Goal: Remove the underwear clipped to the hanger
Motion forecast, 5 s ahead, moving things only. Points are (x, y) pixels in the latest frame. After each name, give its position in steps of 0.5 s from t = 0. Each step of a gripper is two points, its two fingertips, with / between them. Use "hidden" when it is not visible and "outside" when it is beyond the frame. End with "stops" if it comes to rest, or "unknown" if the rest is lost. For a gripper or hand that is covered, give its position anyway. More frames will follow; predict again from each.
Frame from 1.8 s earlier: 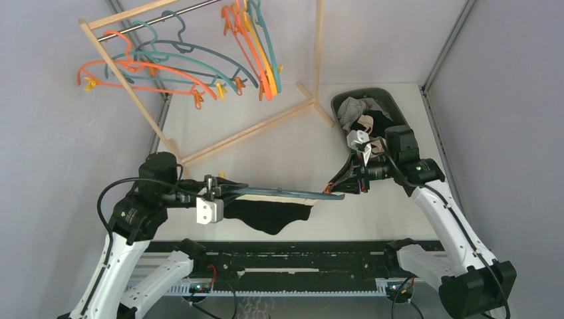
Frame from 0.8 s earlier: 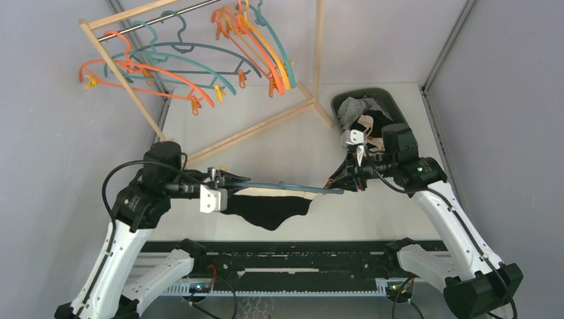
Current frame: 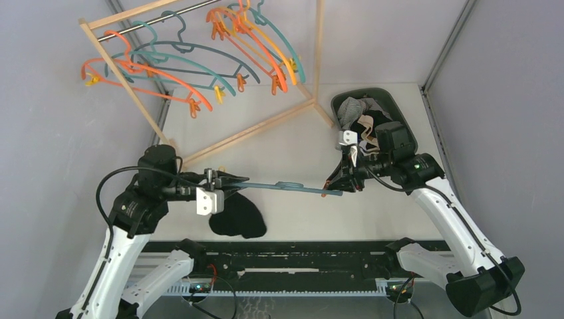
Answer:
blue-grey clip hanger: (281, 187) (282, 187) (284, 184) (285, 178) (284, 174) (294, 181) (304, 188) (305, 191) (306, 193) stops
black underwear with beige waistband: (236, 214) (241, 216) (241, 218) (243, 216) (245, 215) (249, 215) (254, 215) (254, 216) stops
robot's left gripper: (250, 181)/(250, 184) (249, 181)/(249, 183) (251, 181)/(251, 184) (254, 176)/(254, 178) (256, 174)/(256, 176) (253, 171)/(255, 186) (252, 160)/(259, 181) (256, 162)/(265, 178) (259, 169)/(266, 184) (260, 173)/(266, 188) (258, 178)/(263, 189)
robot's right gripper: (326, 186)/(326, 182) (327, 188)/(328, 178) (333, 183)/(336, 164) (326, 190)/(327, 166) (308, 179)/(308, 173) (313, 184)/(313, 182) (329, 192)/(329, 191) (330, 195)/(330, 193) stops

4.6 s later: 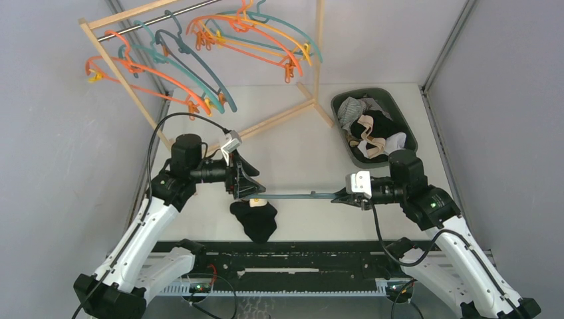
blue-grey clip hanger: (307, 196) (308, 197) (309, 194) (310, 190) (311, 187) (311, 189) (311, 192) (310, 190) (308, 186) (294, 171) (249, 117)
black underwear with beige waistband: (255, 219) (256, 220) (256, 225) (256, 230) stops
robot's left gripper: (259, 174)/(265, 188) (259, 182)/(262, 190) (261, 188)/(262, 191) (262, 190)/(262, 193) (262, 190)/(262, 192) (261, 188)/(263, 196) (249, 159)/(257, 180) (258, 185)/(261, 205) (262, 202)/(262, 206) (254, 194)/(254, 197) (212, 157)/(214, 159)
robot's right gripper: (331, 197)/(331, 195) (332, 197)/(332, 196) (331, 194)/(331, 192) (331, 184)/(332, 182) (331, 179)/(331, 177) (330, 176)/(331, 175) (330, 184)/(330, 182) (327, 181)/(327, 180) (325, 177)/(325, 176) (329, 181)/(336, 155) (345, 171)/(358, 144)

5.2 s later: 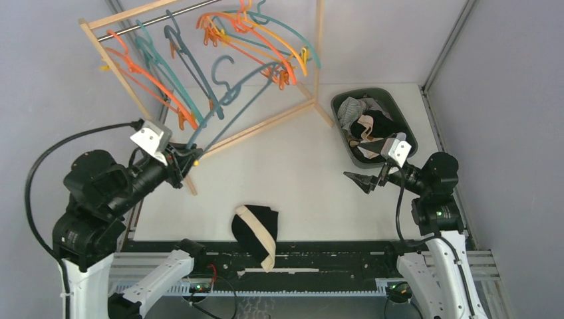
blue-grey clip hanger: (233, 97) (206, 104) (195, 97) (193, 81) (191, 65) (189, 57) (186, 57) (183, 58) (183, 55) (183, 52) (181, 49)
robot's left gripper: (200, 145)/(202, 147) (181, 145)/(184, 146) (173, 143)/(176, 144) (169, 113)/(172, 114) (173, 96)/(176, 96) (183, 84)/(186, 85) (174, 84)/(177, 85) (172, 85)/(176, 86) (160, 90)/(163, 90) (174, 82)/(177, 82) (175, 90)/(178, 90)

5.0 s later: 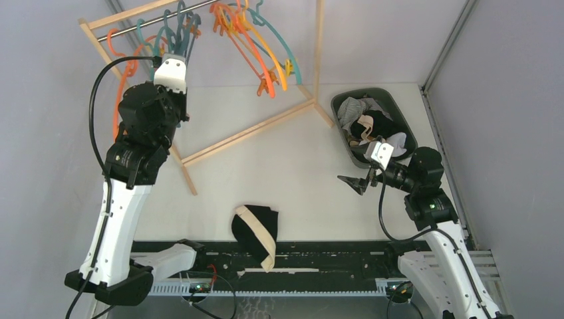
blue-grey clip hanger: (181, 48) (189, 51) (195, 53) (196, 55) (202, 55) (209, 55) (216, 55) stops
black underwear with beige waistband: (256, 234) (256, 234) (256, 234) (256, 234) (256, 234) (256, 234) (256, 234) (256, 228) (264, 190) (276, 175) (284, 175)
robot's left gripper: (174, 90)/(177, 91) (179, 87)/(183, 87) (181, 86)/(191, 88) (166, 91)/(198, 101) (210, 141)/(228, 166) (247, 195)/(247, 220) (256, 209)/(252, 230) (256, 220)/(256, 220) (255, 183)/(255, 183) (265, 163)/(265, 163) (280, 161)/(280, 161)
robot's right gripper: (338, 175)/(349, 148) (338, 176)/(349, 149) (337, 177)/(347, 150) (336, 177)/(346, 151) (336, 177)/(346, 151) (338, 176)/(349, 149) (338, 176)/(349, 149) (337, 177)/(348, 150) (326, 173)/(333, 143) (313, 183)/(314, 152) (298, 185)/(296, 158)

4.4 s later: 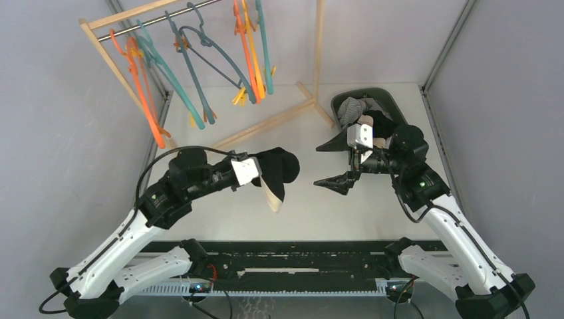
black underwear with beige waistband: (275, 174) (283, 175) (291, 175) (320, 152) (356, 136) (364, 135) stops
robot's left gripper: (263, 162)/(263, 162) (279, 161)/(279, 161) (287, 161)/(287, 161) (265, 141)/(277, 165) (237, 133)/(257, 161) (230, 135)/(251, 163) (210, 132)/(236, 154) (180, 141)/(212, 151) (169, 157)/(200, 159) (161, 158)/(190, 155) (164, 151)/(196, 154)
robot's right gripper: (314, 182)/(316, 150) (299, 185)/(297, 158) (291, 171)/(291, 166) (322, 146)/(322, 145) (362, 122)/(363, 122) (367, 135)/(368, 135) (354, 147)/(359, 143) (361, 125)/(383, 114) (369, 132)/(395, 123) (376, 149)/(405, 142) (385, 145)/(418, 139)

